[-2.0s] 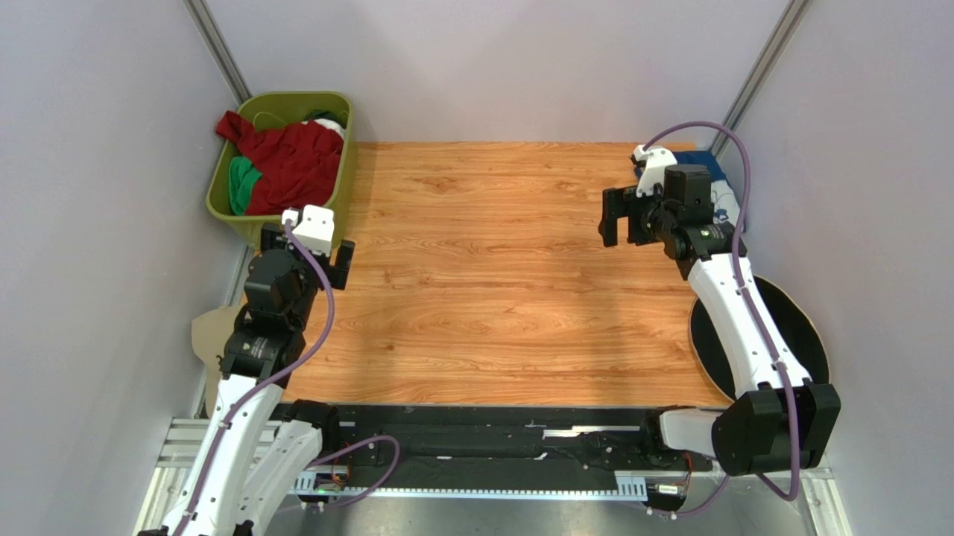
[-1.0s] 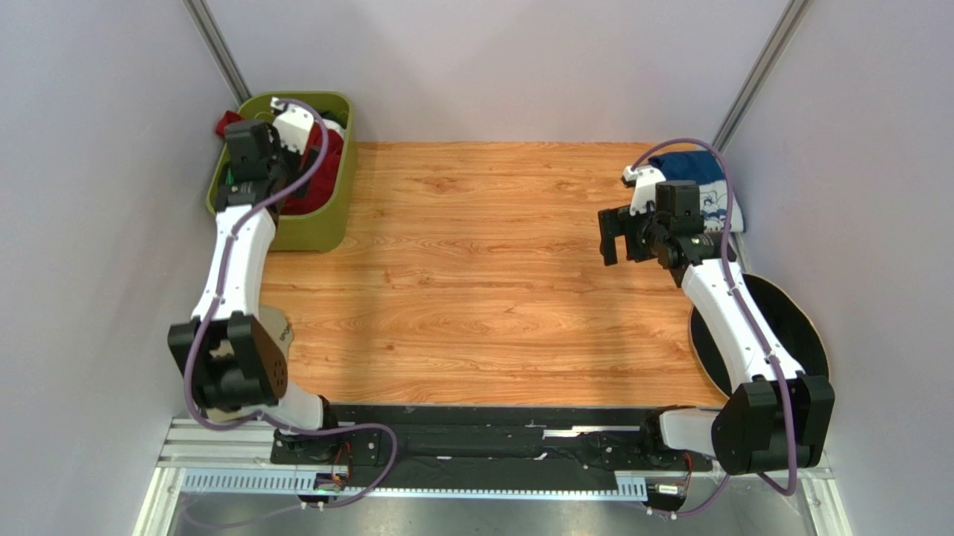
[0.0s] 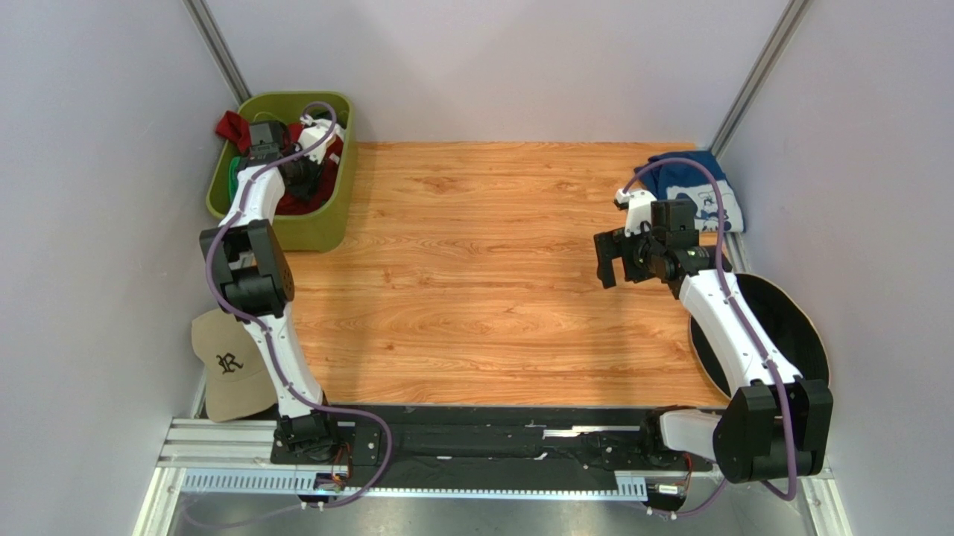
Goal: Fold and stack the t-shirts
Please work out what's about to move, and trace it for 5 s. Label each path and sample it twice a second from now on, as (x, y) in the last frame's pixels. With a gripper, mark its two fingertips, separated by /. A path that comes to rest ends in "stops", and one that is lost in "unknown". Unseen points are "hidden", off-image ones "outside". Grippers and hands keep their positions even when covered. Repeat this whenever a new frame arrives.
red t-shirt: (288, 161) (286, 158) (298, 114) (291, 105) (304, 118) (320, 139) (325, 148) (327, 151) (328, 152) (320, 142) (326, 130)
green t-shirt: (256, 185) (283, 183) (292, 171) (298, 176) (306, 187) (308, 193) (307, 194) (307, 194) (307, 194) (313, 189) (329, 182)
left gripper: (306, 195)/(292, 185) (286, 171)/(280, 167) (277, 67)/(271, 63) (275, 51)/(269, 47) (290, 68)/(284, 64) (313, 111)/(283, 96) (327, 138)/(280, 116) (325, 155)/(287, 136) (314, 165)/(303, 157) (306, 137)/(300, 131) (306, 87)/(301, 78)

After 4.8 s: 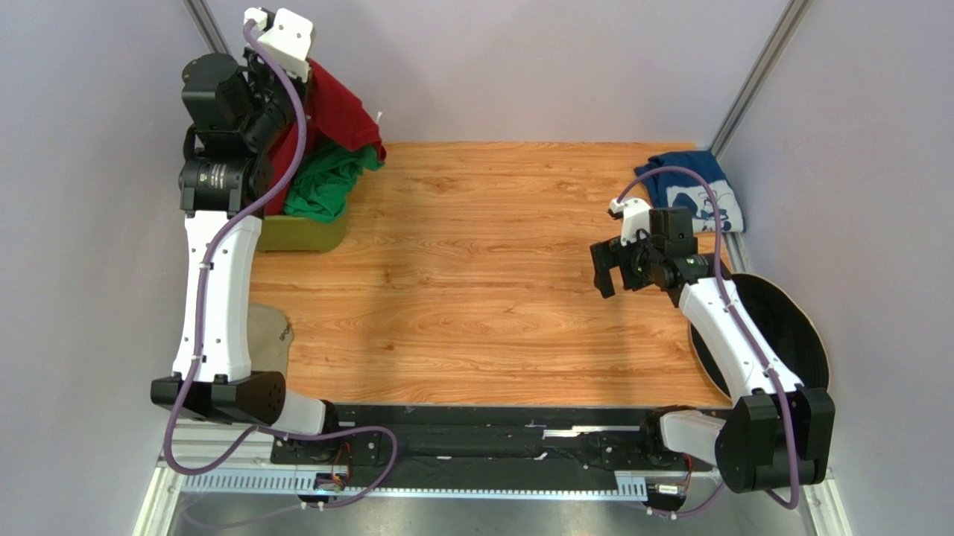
red t-shirt: (313, 127) (355, 137) (399, 216) (430, 247) (457, 244) (501, 253) (513, 269) (519, 277) stops
green t-shirt: (325, 180) (337, 185) (339, 189) (337, 191) (336, 191) (340, 194) (342, 197) stops
left gripper: (298, 97)/(292, 89) (323, 67)/(320, 55) (398, 146)/(395, 135) (472, 192)/(469, 182) (530, 203)/(528, 194) (538, 202)/(534, 190) (446, 189)/(425, 161) (371, 200)/(339, 170) (365, 205)/(341, 184) (355, 201)/(343, 190) (333, 175)/(327, 170)

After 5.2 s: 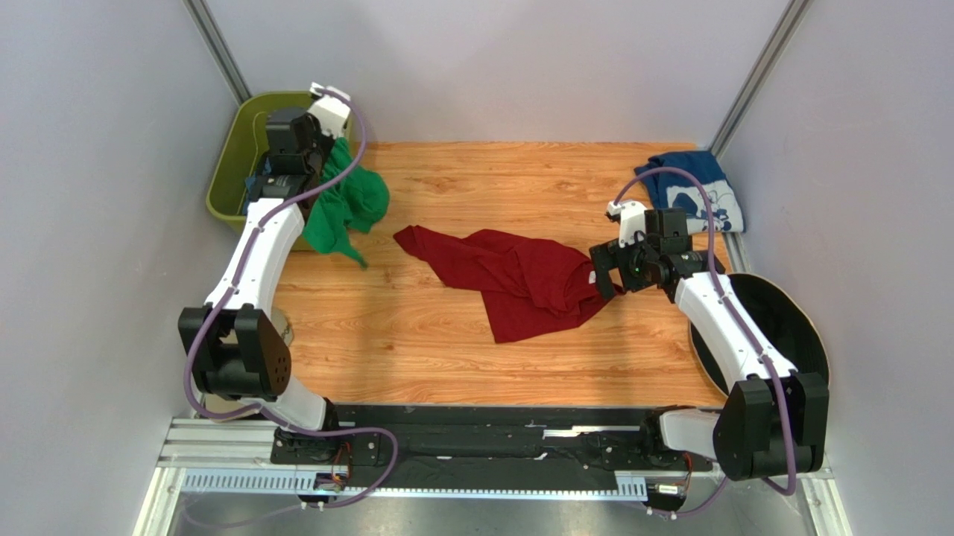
red t-shirt: (519, 277) (519, 277) (519, 277) (519, 277) (519, 277) (519, 277) (519, 277) (519, 277) (520, 276) (532, 271) (544, 267)
green t-shirt: (340, 203) (284, 149) (289, 164) (292, 184) stops
left gripper: (319, 155)/(313, 152) (251, 94)/(244, 94) (274, 107)/(265, 107) (318, 165)/(276, 157) (369, 218)/(329, 197) (395, 258)/(367, 232) (392, 260)/(368, 238) (392, 262)/(371, 242) (397, 266)/(378, 247) (403, 266)/(386, 249) (405, 268)/(389, 252)
right gripper: (605, 299)/(657, 286) (605, 301)/(656, 286) (605, 301)/(656, 286) (605, 301)/(656, 286) (580, 306)/(624, 285) (548, 307)/(583, 283) (534, 309)/(563, 287) (537, 307)/(553, 294) (547, 278)/(553, 273) (580, 229)/(586, 224) (618, 202)/(624, 197)

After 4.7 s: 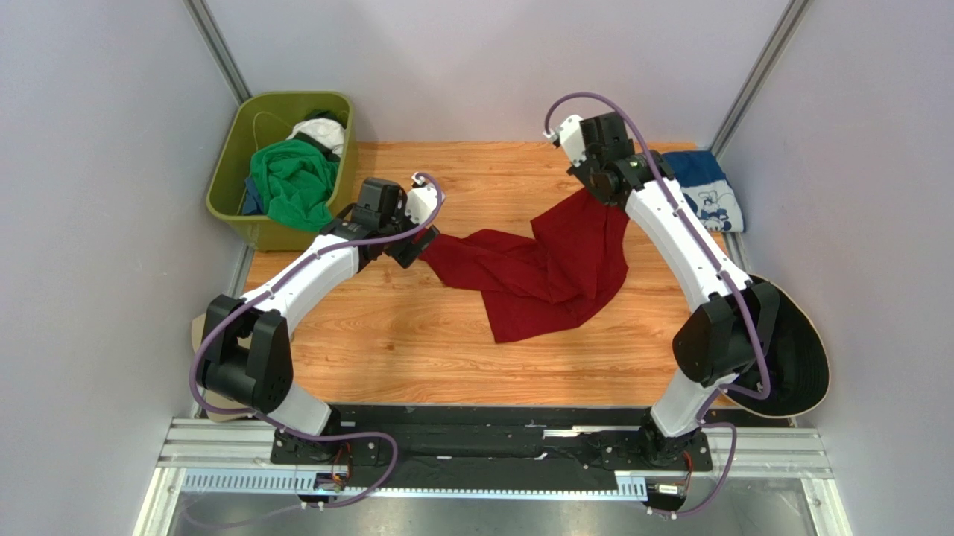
red t-shirt: (541, 266) (548, 267) (550, 269) (547, 271) (547, 271) (547, 271) (547, 271) (547, 271) (547, 271) (542, 266) (515, 238)
left gripper: (405, 266)/(389, 250) (405, 270)/(389, 253) (407, 269)/(394, 252) (408, 257)/(396, 243) (402, 246)/(391, 234) (403, 246)/(394, 236) (402, 245)/(396, 238) (401, 244)/(396, 240) (400, 245)/(396, 240) (391, 226)/(386, 220) (367, 157)/(364, 152)
right gripper: (605, 203)/(611, 198) (630, 201)/(636, 196) (644, 210)/(653, 204) (643, 238)/(658, 228) (643, 260)/(662, 248) (625, 268)/(644, 256) (608, 274)/(624, 263) (603, 270)/(614, 262) (605, 260)/(612, 255) (618, 225)/(624, 220) (655, 153)/(660, 148)

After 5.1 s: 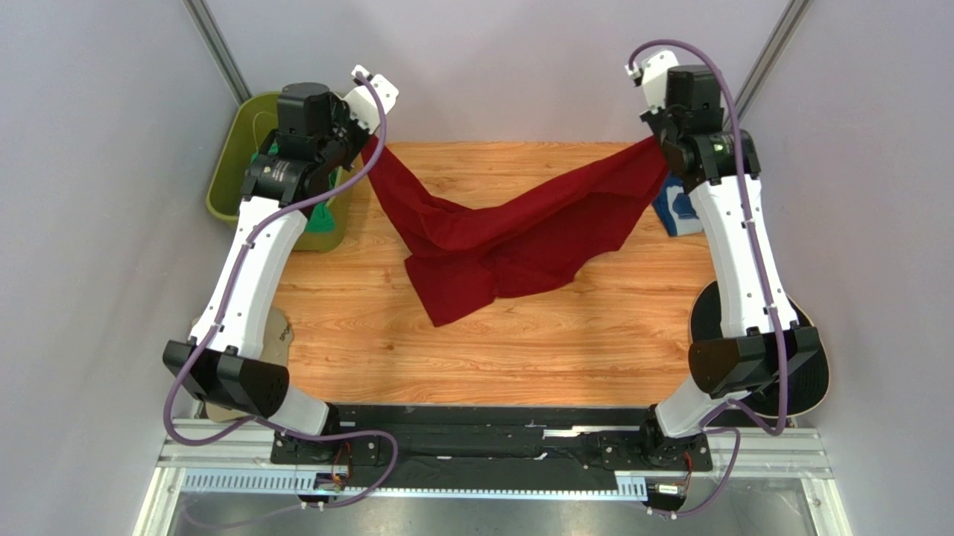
red t-shirt: (511, 234) (516, 222) (540, 250) (528, 282) stops
left gripper: (364, 147)/(361, 141) (334, 147)/(331, 141) (328, 190)/(326, 183) (324, 180)/(323, 172) (370, 192)/(368, 186) (400, 225)/(385, 210) (453, 294)/(440, 266) (461, 313)/(452, 290) (469, 318)/(462, 300) (474, 317)/(469, 303) (473, 307)/(470, 300)
right gripper: (660, 143)/(665, 137) (705, 136)/(709, 130) (734, 179)/(739, 172) (727, 187)/(731, 179) (681, 196)/(686, 191) (660, 214)/(666, 210) (654, 231)/(660, 226) (654, 235)/(660, 231) (654, 242)/(660, 237) stops

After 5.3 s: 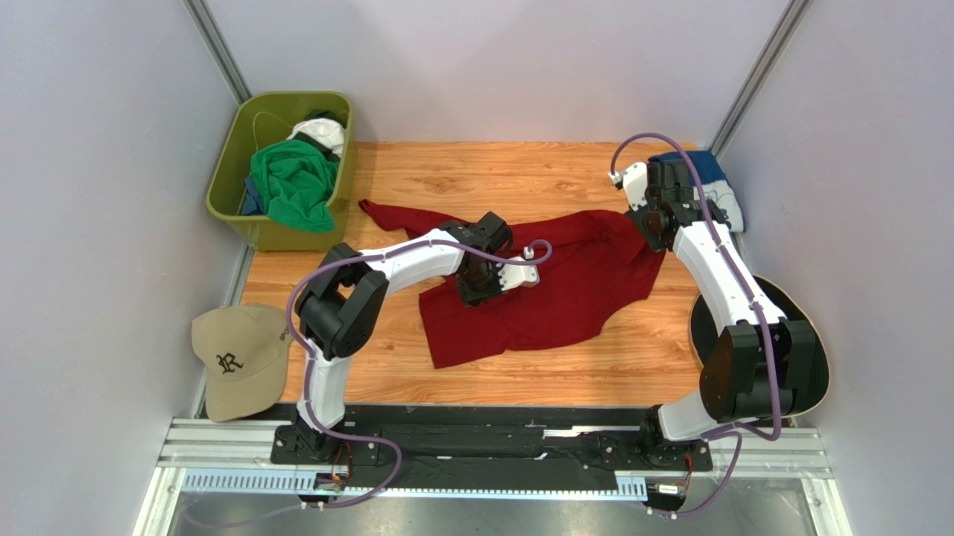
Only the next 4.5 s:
red t-shirt: (535, 281) (534, 276) (520, 254) (528, 218) (531, 197) (536, 223) (533, 229) (523, 144) (528, 129) (521, 221)
left gripper: (473, 304)/(470, 299) (439, 245)/(436, 239) (380, 176)/(377, 169) (340, 139)/(337, 131) (320, 129)/(318, 121) (273, 151)/(271, 143) (290, 115)/(287, 108) (319, 53)/(316, 45) (339, 133)/(336, 126) (354, 258)/(351, 251)
right gripper: (654, 250)/(660, 246) (658, 226)/(664, 221) (667, 182)/(672, 176) (716, 120)/(721, 111) (770, 97)/(775, 87) (856, 135)/(862, 126) (814, 95)/(820, 87) (733, 24)/(738, 16) (707, 100)/(712, 94) (672, 238)/(677, 232)

